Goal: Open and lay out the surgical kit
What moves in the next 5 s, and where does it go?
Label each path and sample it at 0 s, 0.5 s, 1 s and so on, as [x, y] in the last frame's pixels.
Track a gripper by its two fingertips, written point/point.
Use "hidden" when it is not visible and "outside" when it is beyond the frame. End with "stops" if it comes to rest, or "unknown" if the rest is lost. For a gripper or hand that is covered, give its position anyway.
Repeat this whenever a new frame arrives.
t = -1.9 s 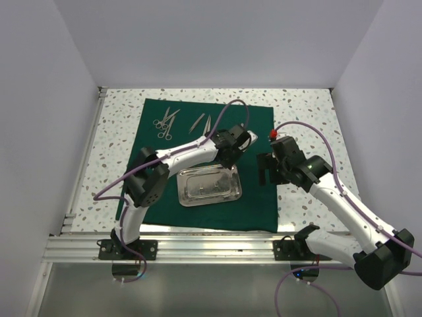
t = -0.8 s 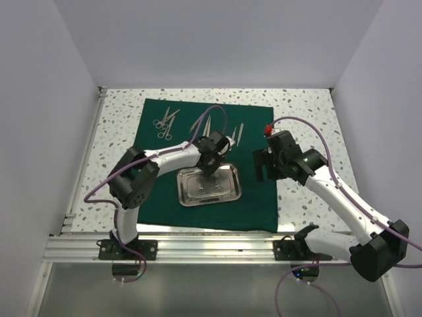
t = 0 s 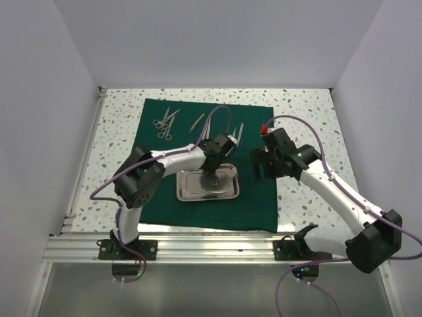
steel instrument tray: [208, 182] [208, 177] [209, 174] [217, 195] [218, 207] stops
slim steel scalpel handle: [214, 192] [213, 187] [214, 184] [219, 200] [218, 205] [218, 205] [219, 204] [220, 203] [220, 201] [213, 200] [218, 186]
robot's left gripper: [204, 166]/[209, 170] [201, 158]/[206, 162] [219, 164]/[220, 165] [228, 192]/[229, 193] [222, 187]/[222, 187] [225, 192]/[233, 199] [226, 189]/[234, 196] [231, 187]/[237, 191] [231, 188]/[231, 188] [224, 185]/[224, 185] [221, 178]/[221, 178]
robot's right gripper: [256, 176]/[278, 172] [252, 176]/[274, 172] [251, 175]/[272, 172] [250, 175]/[272, 172] [250, 173]/[272, 171] [251, 175]/[272, 173] [255, 179]/[277, 177] [258, 180]/[280, 178] [257, 185]/[278, 182] [257, 184]/[278, 182] [255, 181]/[276, 178]

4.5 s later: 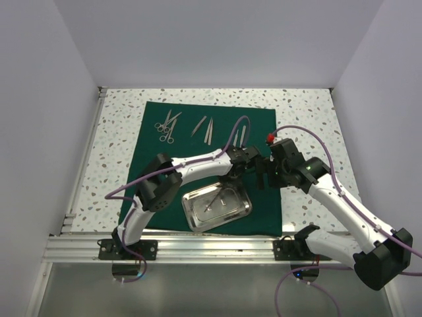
slim steel scalpel handle: [213, 200] [218, 186] [224, 171] [225, 169] [225, 169] [226, 168] [227, 168] hidden hidden hidden hidden
robot's left gripper: [224, 185]/[224, 185] [221, 178]/[221, 178] [228, 154]/[228, 154] [235, 134]/[236, 134] [212, 167]/[219, 171] [219, 166]/[226, 169] [224, 167]/[231, 170] [221, 174]/[227, 177] [224, 176]/[224, 176] [231, 163]/[231, 163] [242, 146]/[242, 146]

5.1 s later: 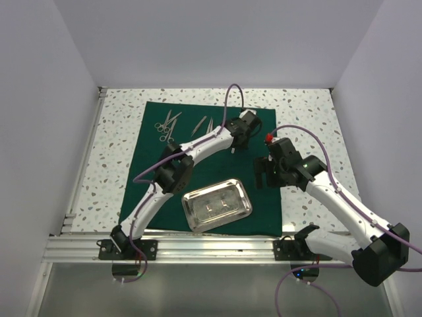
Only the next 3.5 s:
steel instrument tray: [216, 205] [216, 205] [217, 206] [218, 208] [217, 216] [204, 200] [198, 193] [198, 193]
robot's left gripper: [239, 147]/[240, 147] [215, 152]/[227, 155] [179, 202]/[192, 205] [181, 213]/[187, 214] [187, 205]/[187, 205] [172, 190]/[172, 190] [160, 170]/[182, 172] [136, 138]/[164, 138]
robot's right gripper: [256, 185]/[277, 182] [252, 179]/[273, 176] [241, 173]/[261, 170] [239, 171]/[259, 167] [240, 171]/[259, 167] [242, 172]/[261, 168] [246, 170]/[269, 167] [267, 146]/[292, 147]

